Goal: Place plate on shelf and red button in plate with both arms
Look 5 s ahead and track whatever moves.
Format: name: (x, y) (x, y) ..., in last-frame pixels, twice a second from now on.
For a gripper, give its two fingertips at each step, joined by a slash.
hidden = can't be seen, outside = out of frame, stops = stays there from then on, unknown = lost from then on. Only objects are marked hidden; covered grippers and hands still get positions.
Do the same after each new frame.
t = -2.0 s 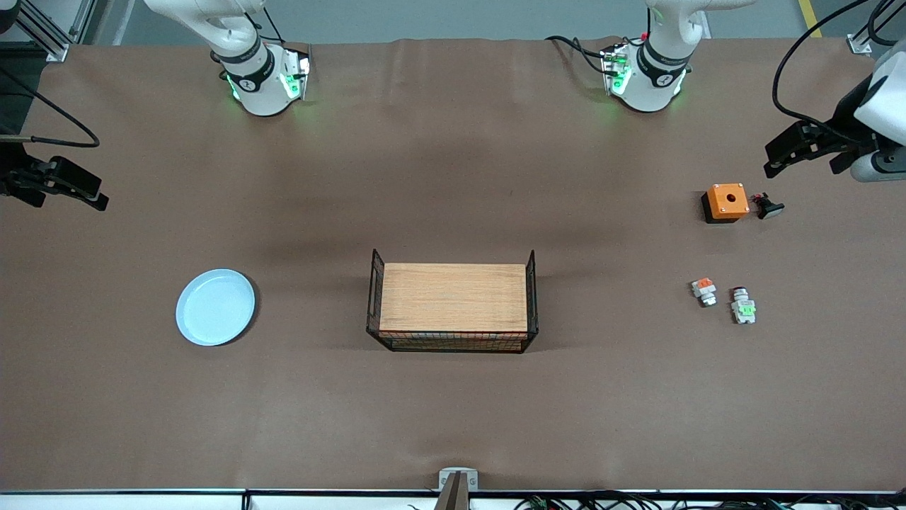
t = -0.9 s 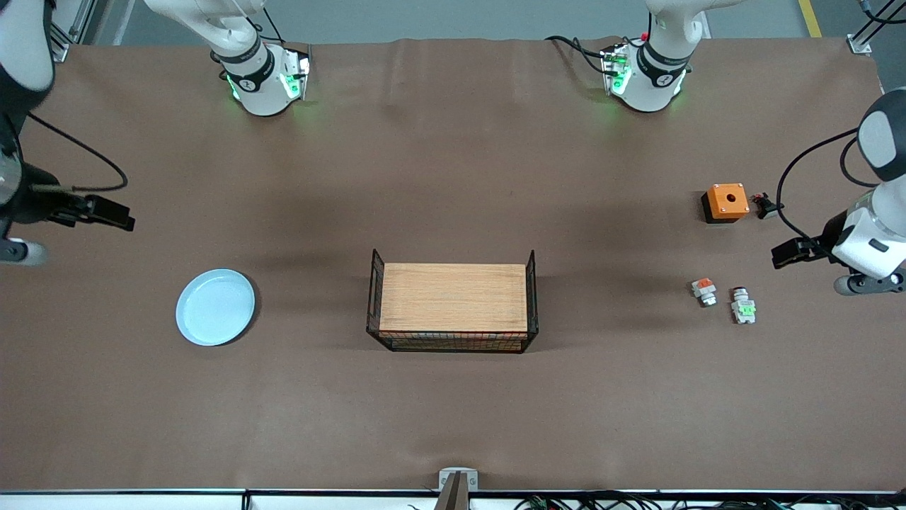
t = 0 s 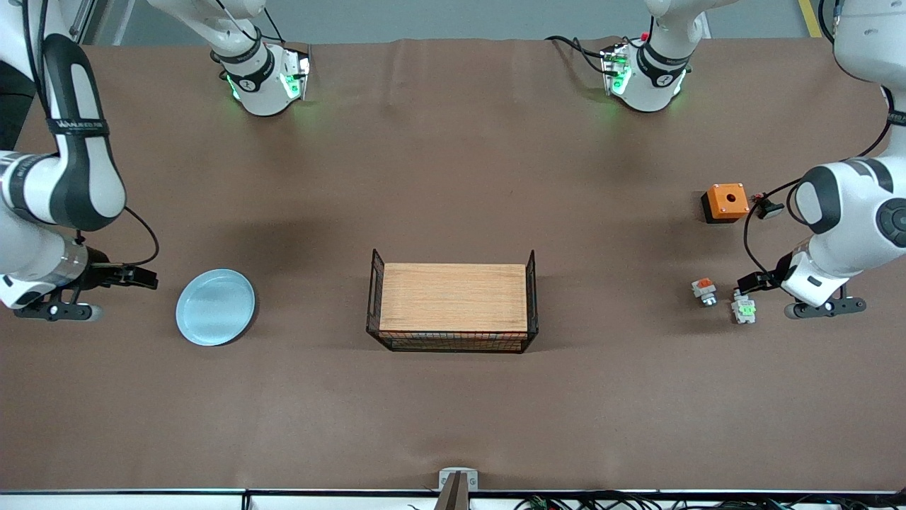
light blue plate: (215, 307) (215, 307) (215, 307) (216, 306) (219, 303) (221, 303) (219, 279) (209, 228) (248, 177) (318, 160) (412, 170)
push button with green and white body: (743, 306) (743, 306) (743, 306) (745, 307) (753, 312) (756, 302) (761, 286) (769, 277) (761, 274) (738, 269) (695, 258)
robot's left gripper: (743, 292)/(782, 288) (734, 297)/(771, 293) (726, 298)/(761, 294) (729, 300)/(756, 297) (738, 307)/(751, 305) (741, 295)/(755, 294) (744, 273)/(760, 272) (751, 266)/(768, 264) (742, 264)/(759, 262) (722, 257)/(739, 256) (676, 247)/(691, 245)
robot's right gripper: (110, 283)/(153, 285) (137, 291)/(177, 292) (160, 288)/(194, 291) (175, 289)/(197, 293) (185, 292)/(192, 293) (187, 296)/(188, 297) (184, 277)/(185, 277) (159, 216)/(160, 216) (190, 150)/(192, 150) (289, 118)/(290, 119) (407, 116)/(407, 118)

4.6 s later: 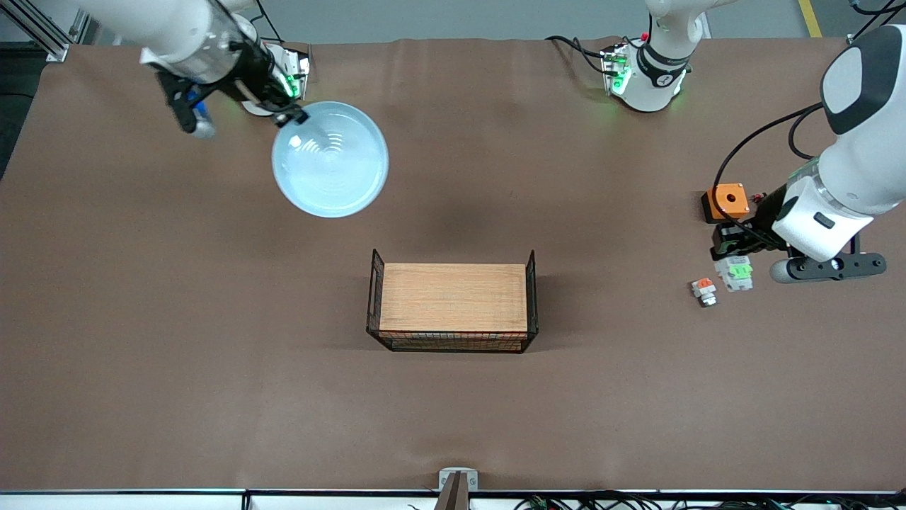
light blue plate: (330, 159) (425, 172) (450, 221) (454, 258) (453, 272) (450, 282) (449, 289) stops
push button with green and white body: (735, 268) (688, 256) (636, 259) (576, 281) (539, 285) (507, 283) (480, 284) stops
robot's left gripper: (715, 256)/(731, 255) (667, 244)/(683, 242) (612, 245)/(627, 241) (552, 274)/(565, 269) (520, 283)/(533, 278) (480, 274)/(493, 268) (465, 276)/(478, 271) (455, 278)/(490, 263) (552, 284)/(595, 262) (670, 253)/(722, 233) (747, 235)/(807, 223)
robot's right gripper: (304, 117)/(305, 118) (417, 123)/(417, 124) (442, 178)/(442, 179) (447, 216)/(447, 217) (445, 240)/(446, 241) (437, 248)/(438, 255) (429, 246)/(435, 274) (406, 220)/(417, 263) (341, 168)/(368, 208) (221, 161)/(266, 188) (131, 175)/(183, 188)

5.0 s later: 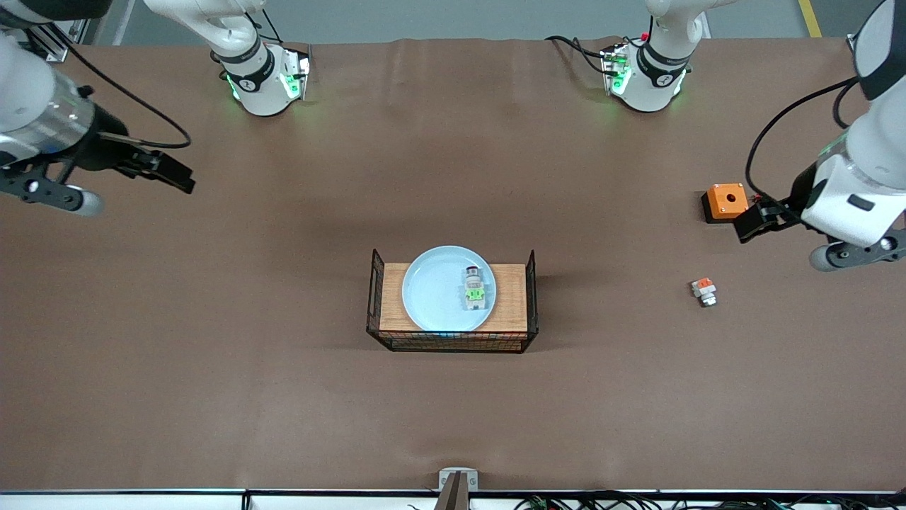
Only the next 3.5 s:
robot's left gripper: (743, 237)/(803, 224) (760, 225)/(821, 214) (778, 193)/(839, 186) (771, 173)/(832, 166) (748, 170)/(807, 167) (753, 164)/(812, 160) (760, 163)/(820, 159) (768, 162)/(827, 157)
robot's right gripper: (138, 174)/(189, 187) (104, 185)/(157, 193) (58, 190)/(113, 196) stops

